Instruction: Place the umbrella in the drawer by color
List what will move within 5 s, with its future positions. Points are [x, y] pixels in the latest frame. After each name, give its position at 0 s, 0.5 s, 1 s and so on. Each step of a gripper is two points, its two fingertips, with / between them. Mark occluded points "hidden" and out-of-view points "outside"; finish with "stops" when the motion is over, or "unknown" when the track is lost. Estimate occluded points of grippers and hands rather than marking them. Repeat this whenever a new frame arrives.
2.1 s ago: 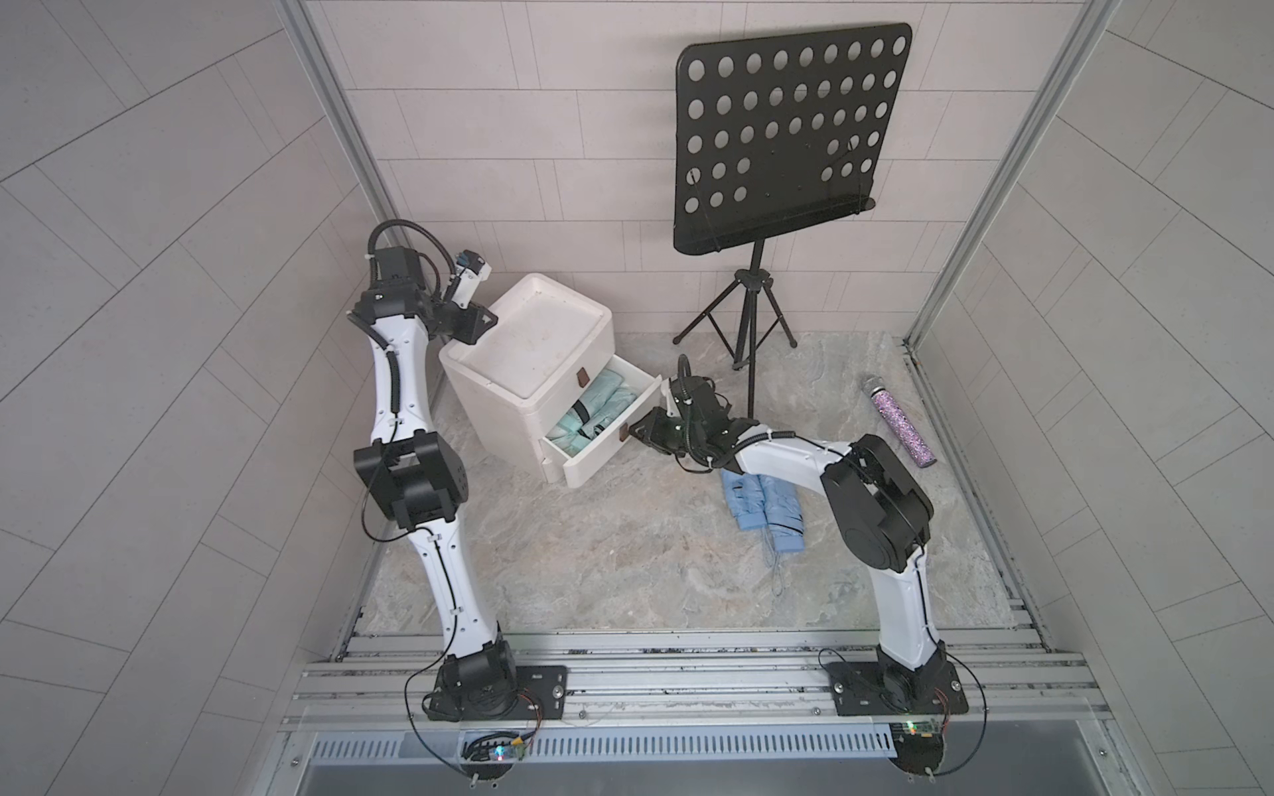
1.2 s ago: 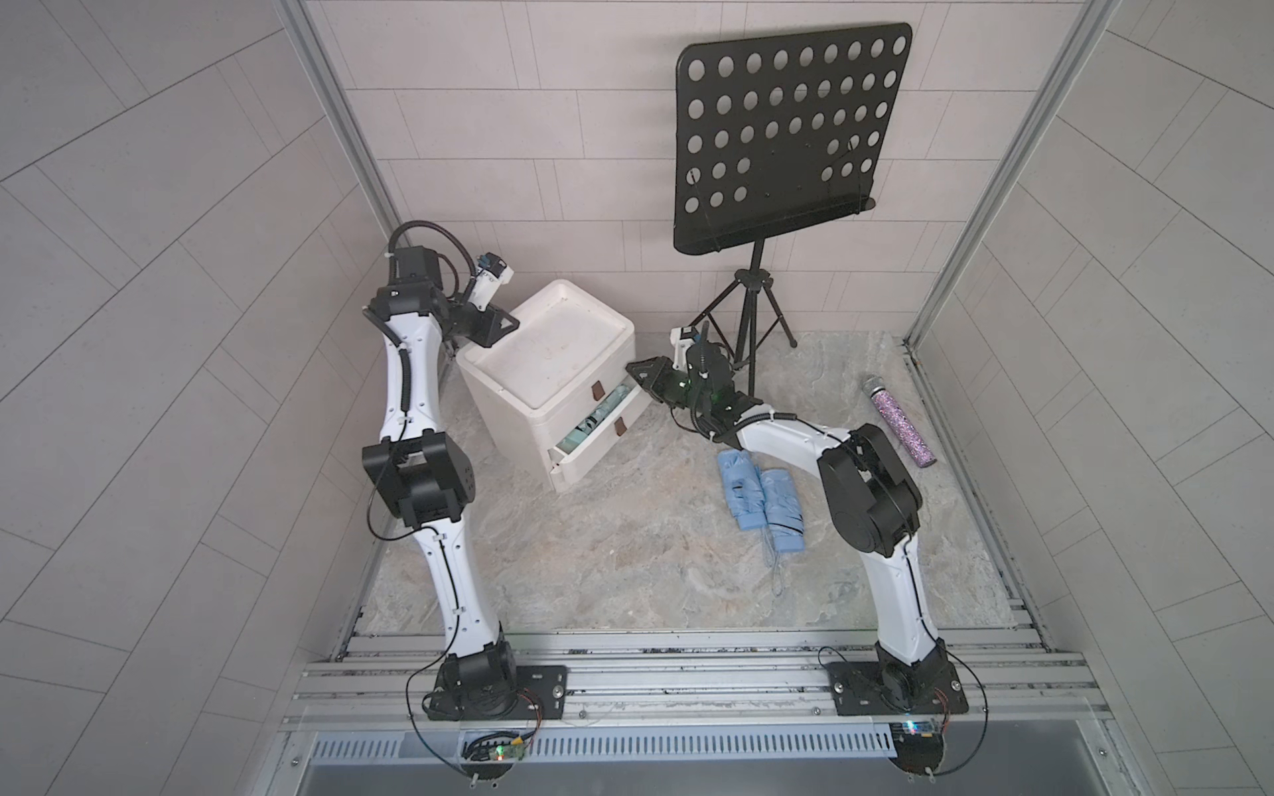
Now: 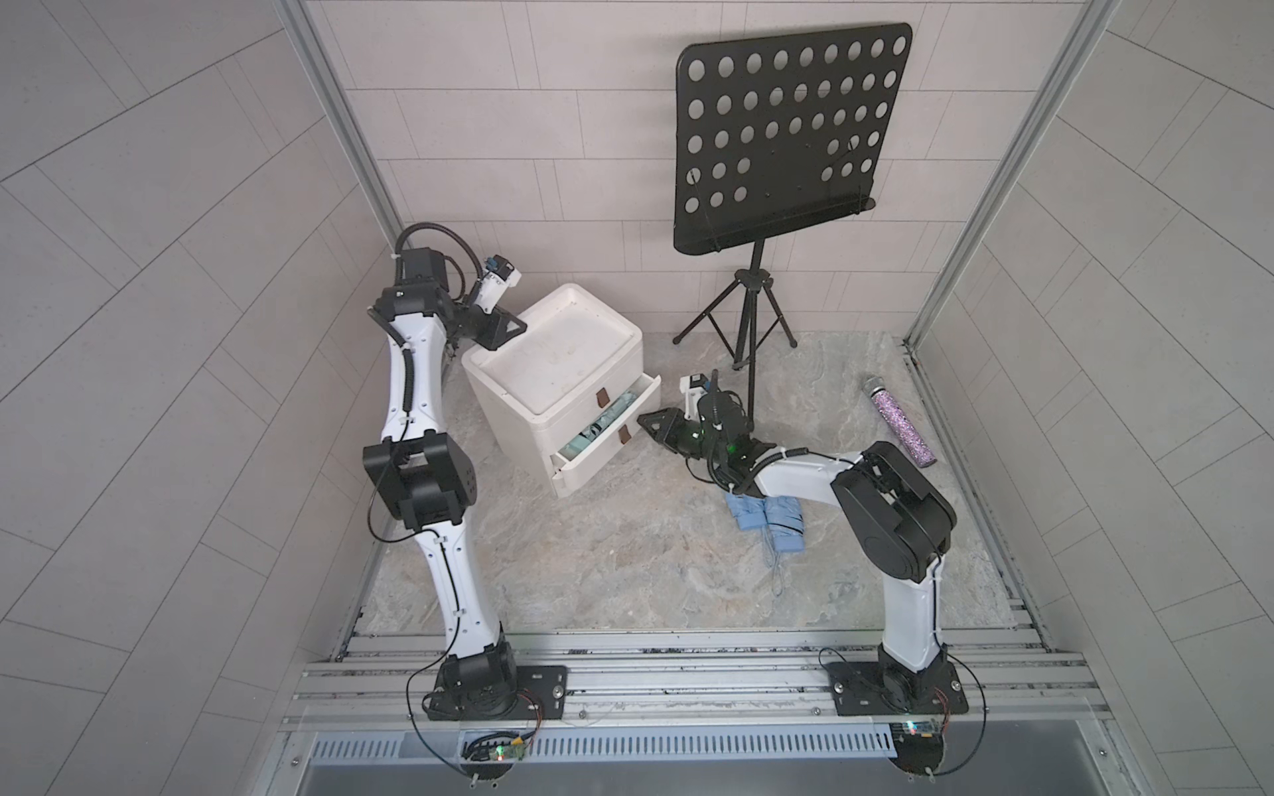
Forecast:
white drawer with brown tab: hidden [591, 442] [595, 448] [601, 454] [601, 454] [601, 454] [605, 454] [611, 454] [629, 465] [641, 472] [643, 474]
left gripper: [528, 326]/[510, 344] [532, 328]/[514, 344] [538, 332]/[520, 348] [545, 338]/[528, 352] stops
right gripper: [637, 416]/[645, 426] [615, 410]/[625, 420] [621, 428]/[629, 436] [633, 450]/[641, 458] [623, 463]/[631, 472] [617, 462]/[623, 470] [622, 466]/[627, 471] [632, 473]/[636, 477] [651, 490]/[657, 496] [665, 502]/[670, 508] [669, 505]/[675, 511]

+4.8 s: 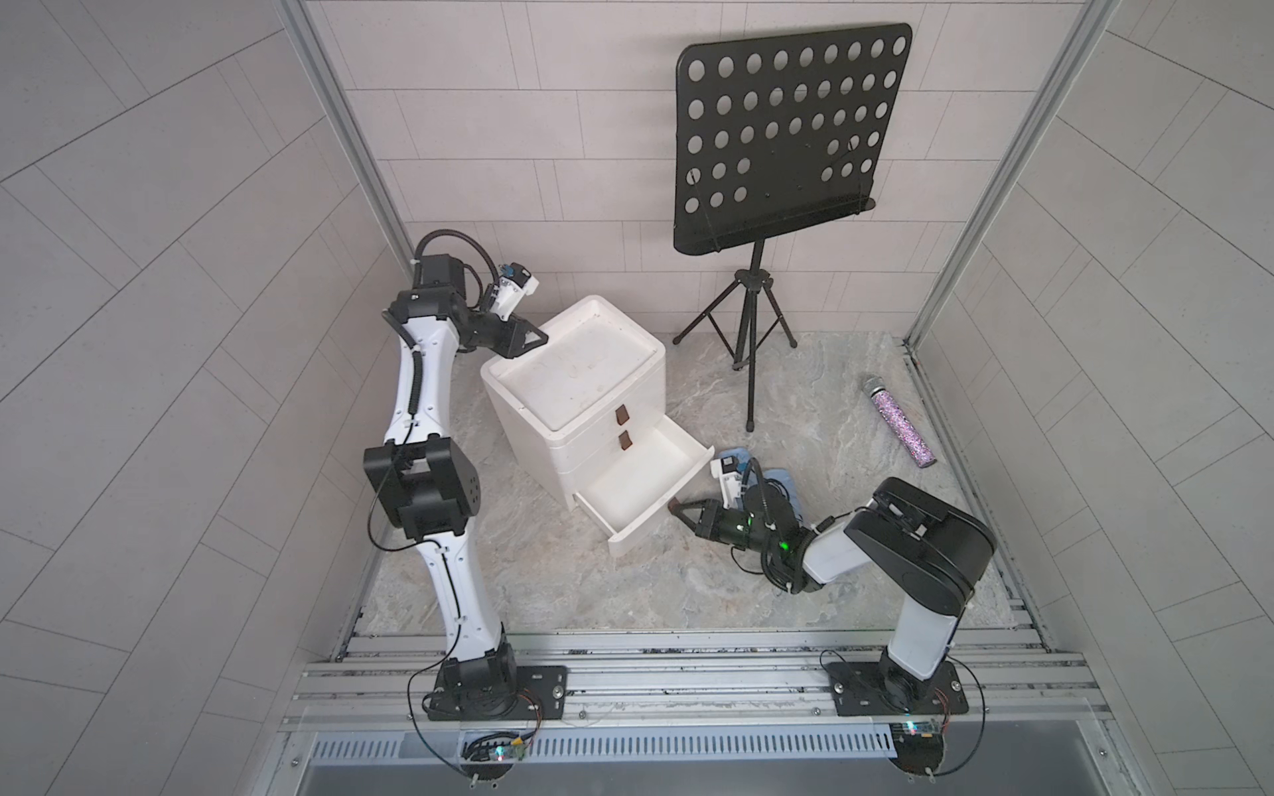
left gripper: [549, 338]/[534, 350] [551, 338]/[534, 350] [552, 338]/[536, 349] [553, 336]/[541, 346] [528, 318]/[517, 328] [526, 298]/[517, 306] [594, 381]/[581, 391] [657, 486]/[639, 494] [665, 496]/[647, 503] stops
right gripper: [669, 503]/[673, 509] [670, 505]/[676, 511] [670, 512]/[677, 518] [669, 527]/[677, 533] [695, 492]/[703, 499] [758, 434]/[766, 444] [768, 458]/[782, 465] [766, 490]/[788, 494] [764, 492]/[790, 494] [764, 492]/[790, 494] [768, 472]/[790, 476]

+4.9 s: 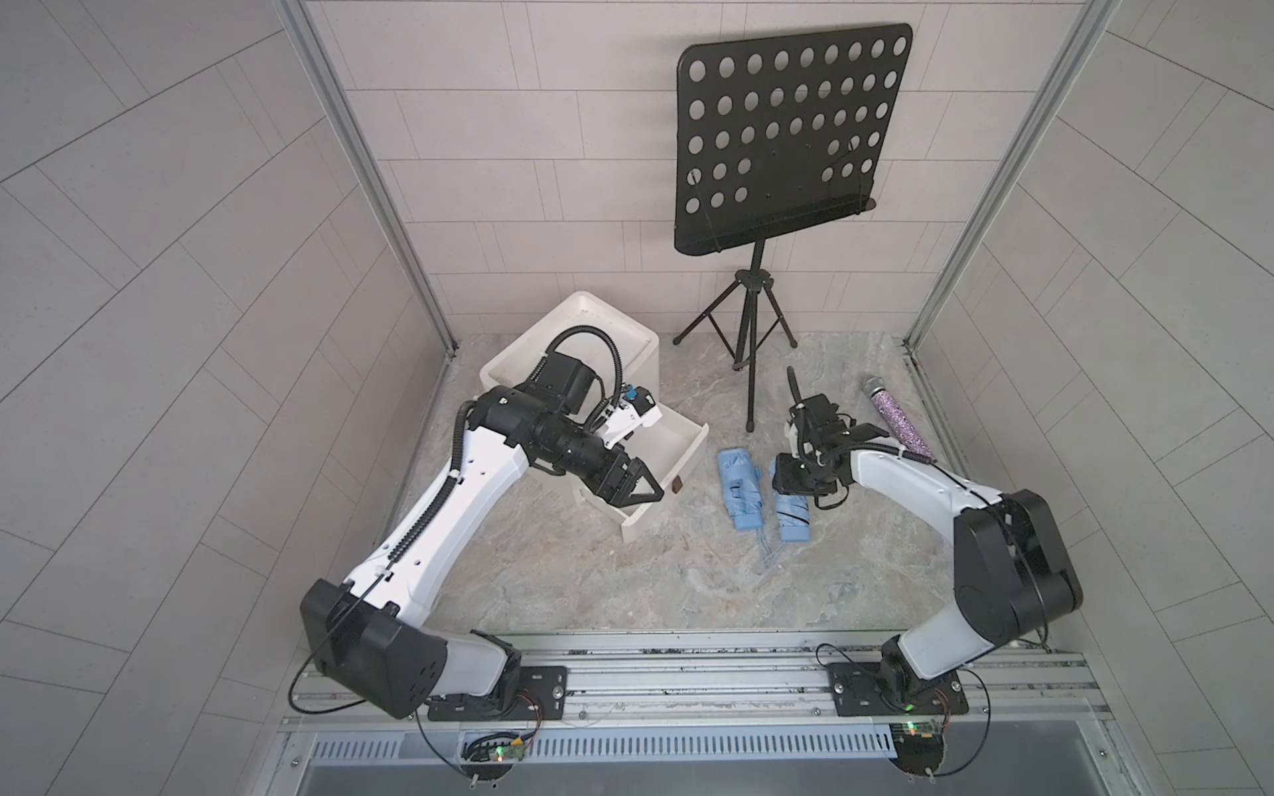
blue umbrella with dark stripe: [790, 497] [759, 453] [701, 422] [676, 409] [671, 409] [667, 410] [671, 400] [676, 398] [679, 398] [678, 399] [692, 398]
left gripper: [663, 494]/[647, 501] [674, 456]/[658, 468] [699, 452]/[679, 464] [697, 442]/[677, 456] [688, 434]/[671, 449] [679, 426]/[665, 442] [683, 419]/[671, 429] [687, 419]/[675, 427] [689, 420]/[677, 428] [692, 422]/[677, 430] [656, 409]/[641, 418]
right gripper: [774, 482]/[798, 486] [741, 431]/[757, 439] [685, 400]/[699, 410] [666, 389]/[682, 401] [660, 386]/[677, 399] [655, 384]/[673, 398] [685, 384]/[697, 395] [688, 384]/[698, 394] [676, 380]/[687, 391] [671, 377]/[683, 388] [684, 377]/[696, 386]

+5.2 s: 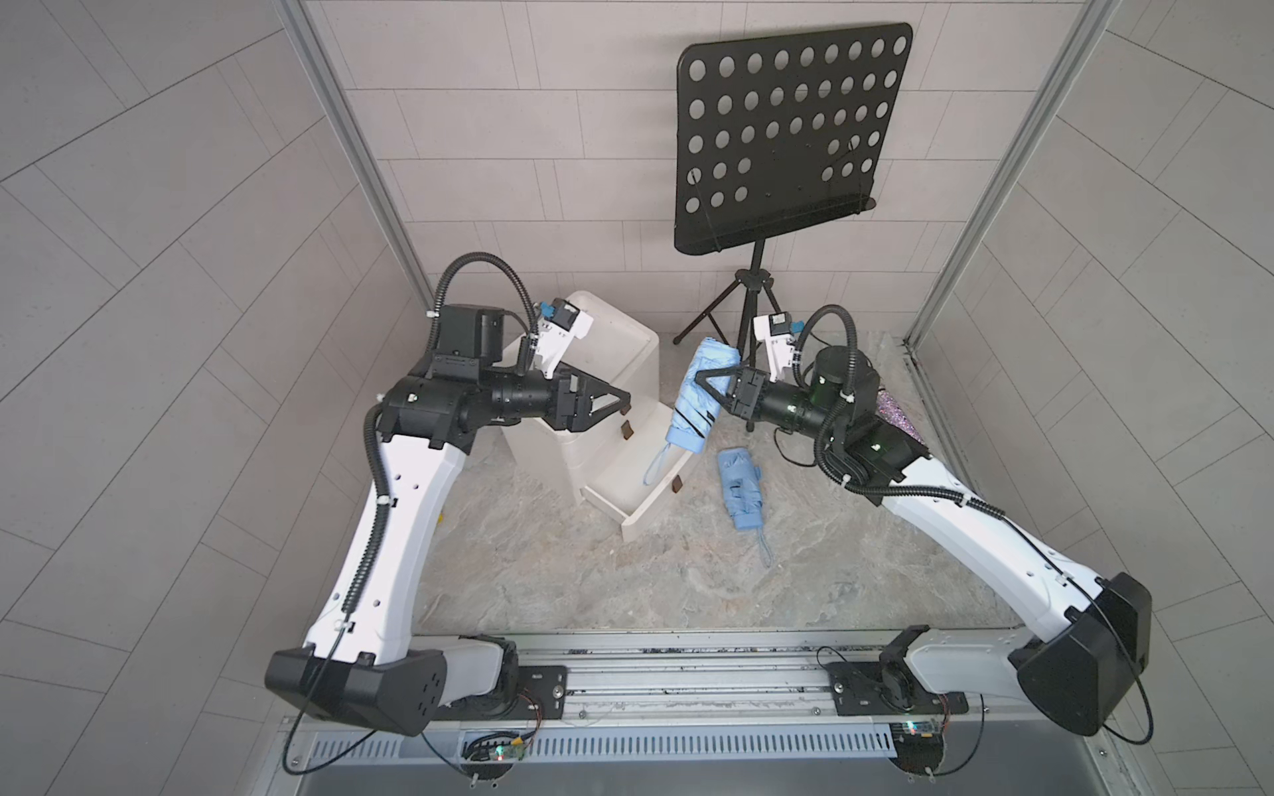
blue umbrella with dark stripe: [703, 396] [677, 416] [659, 446] [643, 446] [638, 449] stops
left gripper: [631, 398]/[617, 408] [615, 416]/[601, 428] [631, 424]/[615, 436] [631, 424]/[615, 436] [631, 424]/[615, 436] [631, 424]/[615, 436] [645, 440]/[629, 452] [670, 469]/[652, 480] [673, 478]/[656, 488] stops
right gripper: [695, 374]/[707, 384] [671, 394]/[685, 404] [655, 424]/[671, 434] [647, 422]/[663, 434] [647, 416]/[664, 427] [647, 409]/[665, 421] [690, 406]/[705, 418] [733, 425]/[750, 434] [729, 447]/[750, 452] [720, 459]/[745, 462] [715, 464]/[742, 467]

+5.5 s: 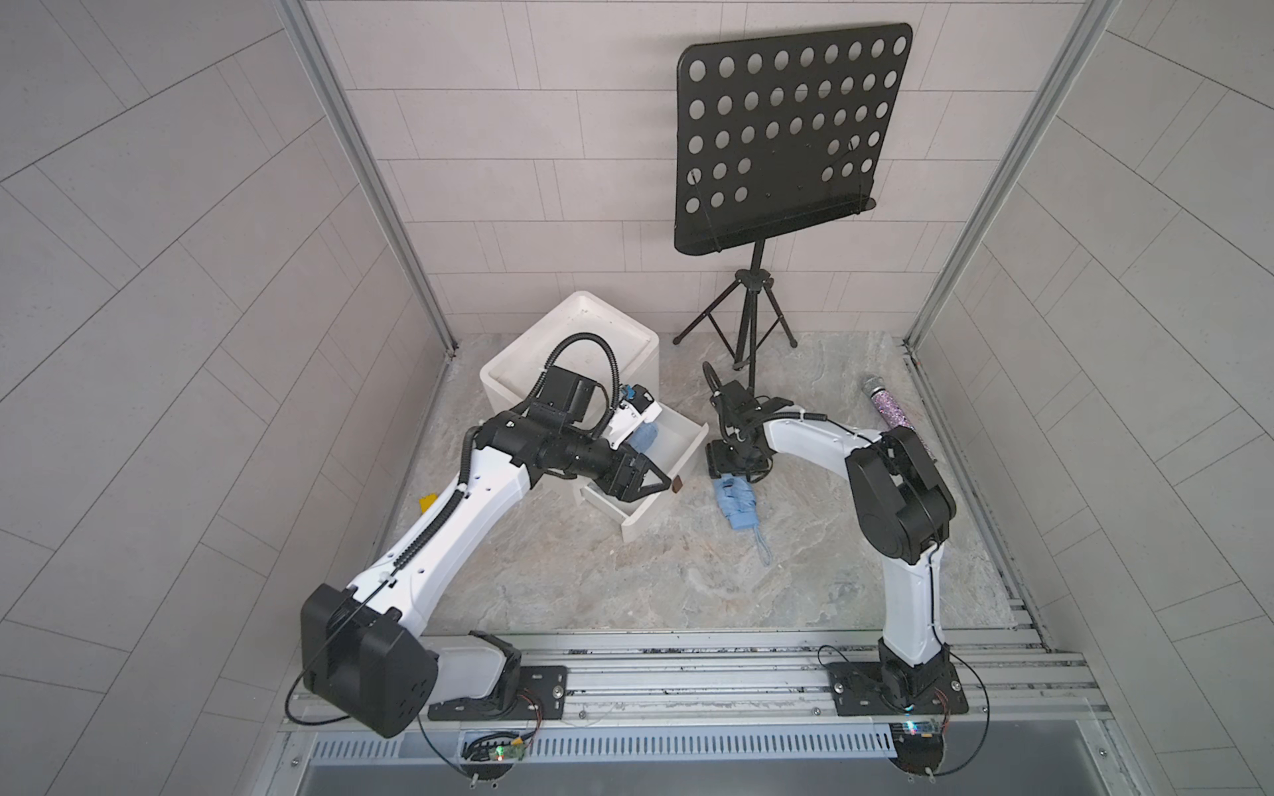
plain blue folded umbrella: [733, 490] [741, 491] [733, 434] [709, 413] [682, 405] [664, 402] [654, 402] [648, 401] [638, 390] [635, 373] [643, 370]
left gripper: [673, 482]/[655, 492] [671, 478]/[653, 488] [672, 446]/[656, 457] [679, 433]/[662, 445] [686, 426]/[668, 440] [684, 419]/[667, 434] [673, 410]/[658, 425] [663, 406]/[650, 418] [650, 394]/[640, 403] [647, 377]/[637, 385] [655, 374]/[645, 382]
right gripper: [711, 470]/[739, 472] [722, 470]/[749, 473] [715, 406]/[735, 415] [692, 382]/[710, 393] [665, 372]/[683, 384] [649, 368]/[666, 380] [640, 368]/[657, 380] [643, 366]/[657, 377] [661, 356]/[675, 368] [690, 350]/[702, 360] [664, 349]/[676, 359]

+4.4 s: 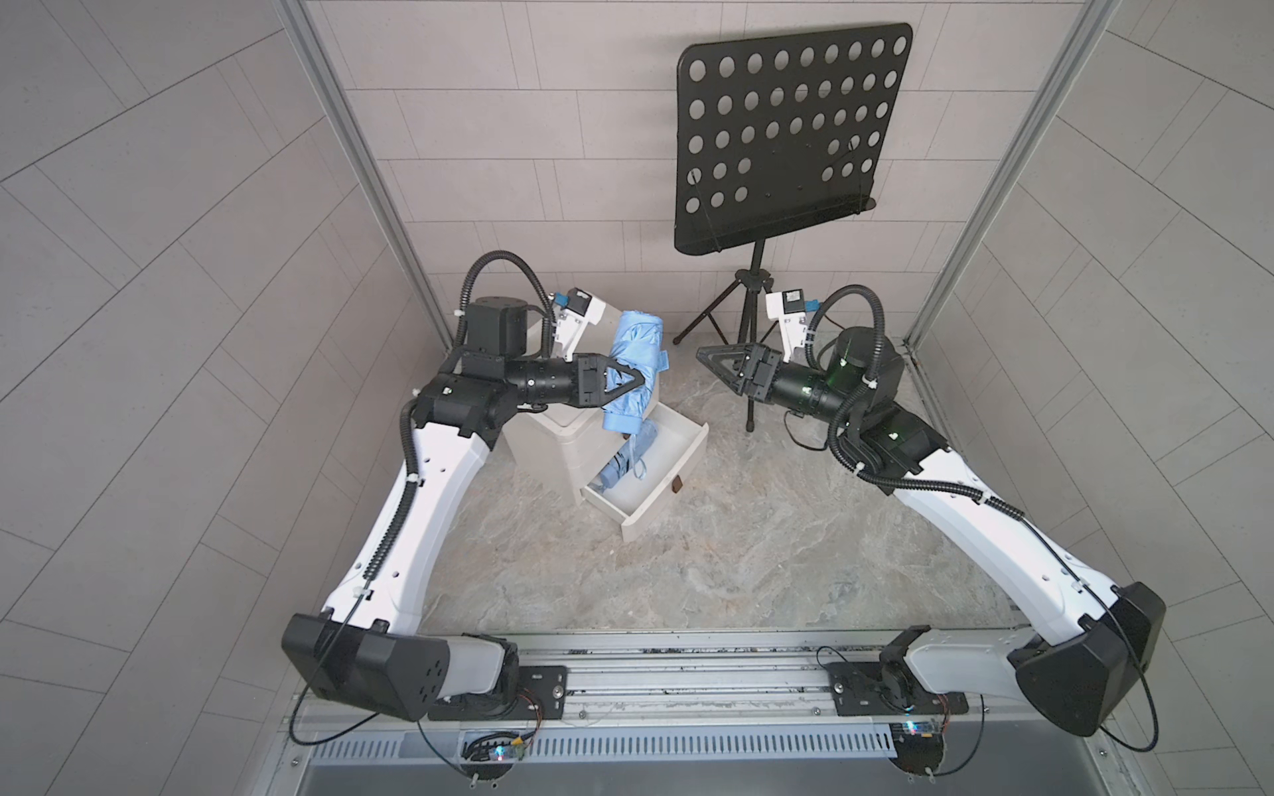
plain blue folded umbrella: [633, 374] [643, 370] [643, 370] [641, 368] [645, 376] [680, 379] [682, 401] [667, 433] [653, 448] [647, 460] [649, 467]
left gripper: [645, 378]/[635, 386] [655, 374]/[645, 382] [655, 374]/[645, 382] [651, 372]/[641, 380] [657, 376]/[645, 384] [620, 361]/[610, 369] [596, 365]/[586, 374] [588, 371]/[578, 381] stops
right gripper: [695, 350]/[707, 360] [669, 350]/[681, 360] [645, 346]/[657, 356] [635, 338]/[647, 348] [639, 344]/[651, 354] [674, 349]/[686, 359] [679, 373]/[693, 384] [665, 405]/[681, 415] [655, 420]/[671, 432] [646, 430]/[665, 441] [644, 424]/[666, 439]

